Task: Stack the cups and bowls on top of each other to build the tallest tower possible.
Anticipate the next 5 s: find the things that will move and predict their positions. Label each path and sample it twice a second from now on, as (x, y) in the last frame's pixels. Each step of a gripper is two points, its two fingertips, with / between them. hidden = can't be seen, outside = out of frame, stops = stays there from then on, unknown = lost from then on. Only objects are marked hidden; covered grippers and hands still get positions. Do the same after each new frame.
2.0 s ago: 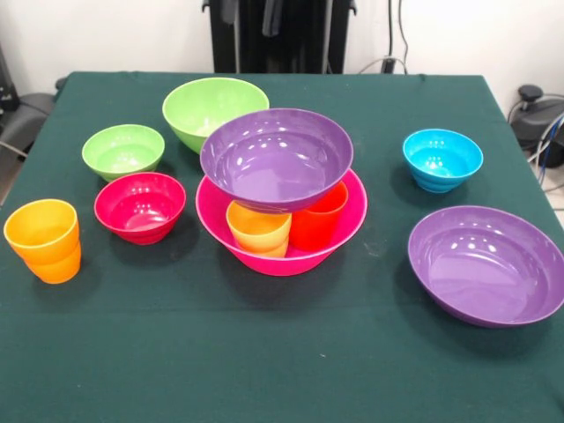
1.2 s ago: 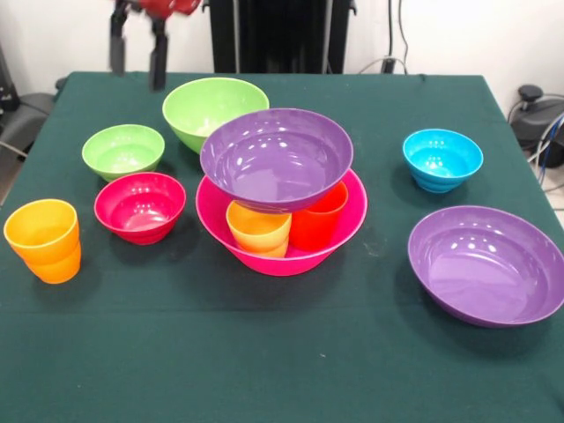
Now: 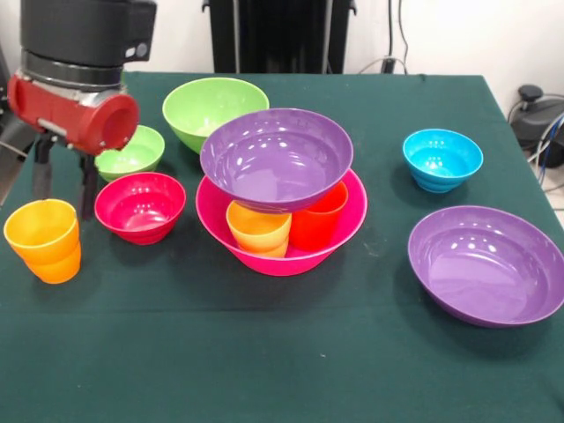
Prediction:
gripper: (75, 226)/(43, 209) (43, 238)/(9, 220) (21, 241)/outside (7, 242)/outside (36, 232)/(11, 216) (86, 227)/(62, 213) (144, 225)/(118, 214) (161, 230)/(133, 221) (147, 227)/(115, 217) (127, 232)/(92, 220) (104, 228)/(70, 215)

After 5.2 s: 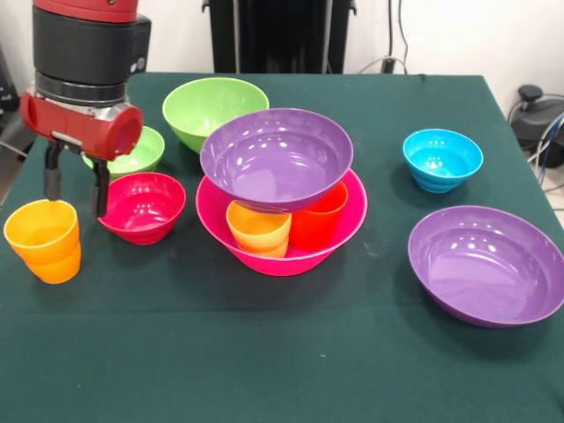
orange cup: (45, 240) (45, 240) (45, 240) (45, 240) (45, 240) (45, 240) (47, 238) (59, 237) (70, 235) (60, 223) (58, 213)
small crimson bowl: (140, 207) (140, 207) (140, 207) (140, 207) (140, 207) (140, 207) (140, 207) (141, 207) (143, 206) (153, 200) (153, 200)
gripper: (88, 222)/(54, 209) (56, 217)/(25, 204) (33, 213)/(5, 200) (52, 210)/(24, 199) (71, 209)/(43, 198) (79, 224)/(51, 215) (100, 239)/(72, 231) (120, 243)/(91, 236) (125, 239)/(95, 232) (111, 233)/(80, 225) (96, 227)/(65, 219)

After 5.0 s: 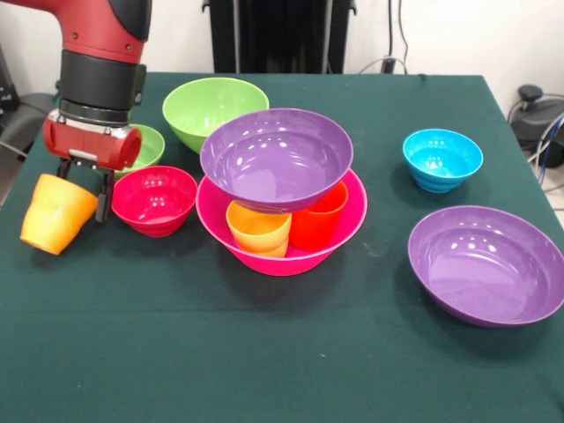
orange cup: (58, 213) (54, 211) (50, 216) (38, 202) (38, 144) (65, 76) (87, 37) (126, 50) (219, 73) (292, 80) (295, 89)
gripper: (96, 227)/(65, 219) (87, 230)/(56, 222) (85, 235)/(54, 228) (61, 224)/(61, 224) (46, 161)/(46, 161) (93, 79)/(93, 79) (95, 44)/(95, 44) (158, 60)/(158, 60) (263, 89)/(263, 89) (338, 91)/(338, 91) (336, 100)/(336, 100)

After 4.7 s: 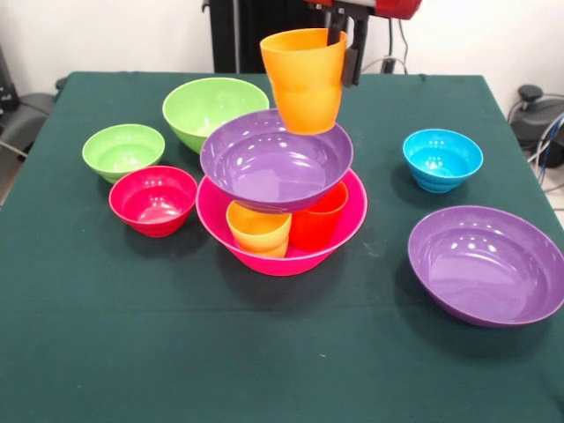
orange cup: (305, 79) (288, 96) (253, 119) (255, 112) (268, 112) (262, 121) (256, 122) (260, 122) (268, 132) (272, 144) (266, 155)
shallow purple bowl: (277, 160) (277, 160) (277, 160) (277, 160) (275, 155) (265, 152) (264, 149) (265, 150) (265, 150) (264, 152) (259, 158)
gripper: (344, 91)/(344, 91) (324, 110)/(324, 110) (285, 133)/(285, 133) (280, 128)/(280, 128) (295, 126)/(295, 126) (288, 141)/(288, 141) (279, 139)/(279, 139) (283, 139)/(283, 139) (296, 148)/(296, 148) (300, 166)/(300, 166) (289, 179)/(289, 179)

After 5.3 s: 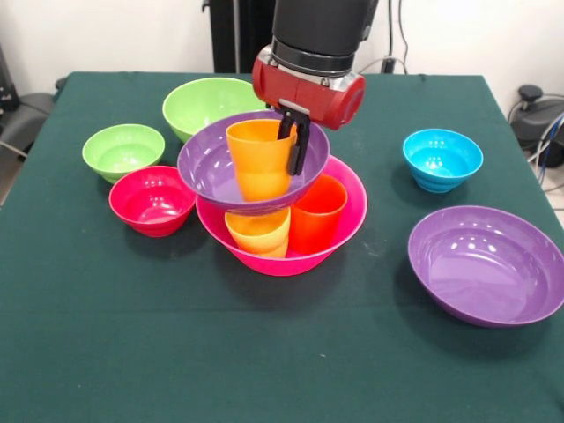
orange cup: (262, 160) (270, 161) (303, 160) (310, 158) (300, 154) (296, 138) (298, 120) (296, 113) (286, 119) (273, 131) (266, 143)
shallow purple bowl: (254, 162) (254, 165) (260, 180) (262, 186) (262, 185) (264, 182) (271, 175) (274, 171) stops
gripper: (287, 180)/(287, 180) (296, 180)/(296, 180) (333, 178)/(333, 178) (339, 177)/(339, 177) (323, 172)/(323, 172) (319, 157)/(319, 157) (322, 136)/(322, 136) (321, 130)/(321, 130) (314, 133)/(314, 133) (295, 150)/(295, 150) (290, 163)/(290, 163)

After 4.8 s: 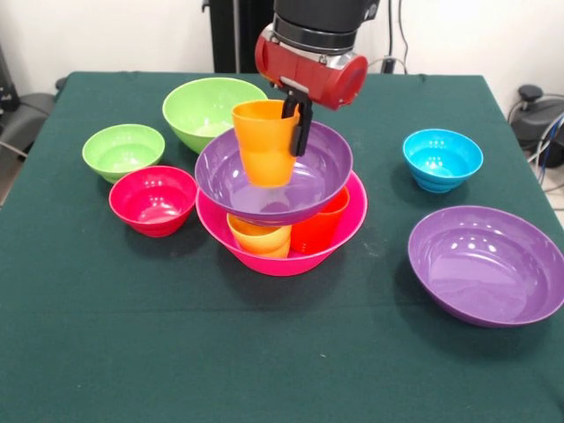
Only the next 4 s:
orange cup: (266, 142) (265, 146) (265, 148) (265, 148) (266, 148) (268, 147) (269, 146) (270, 150) (256, 165)
gripper: (290, 162)/(290, 162) (290, 165)/(290, 165) (289, 167)/(289, 167) (289, 167)/(289, 167) (291, 168)/(291, 168) (292, 166)/(292, 166) (292, 165)/(292, 165) (298, 169)/(287, 163) (304, 175)/(275, 159)

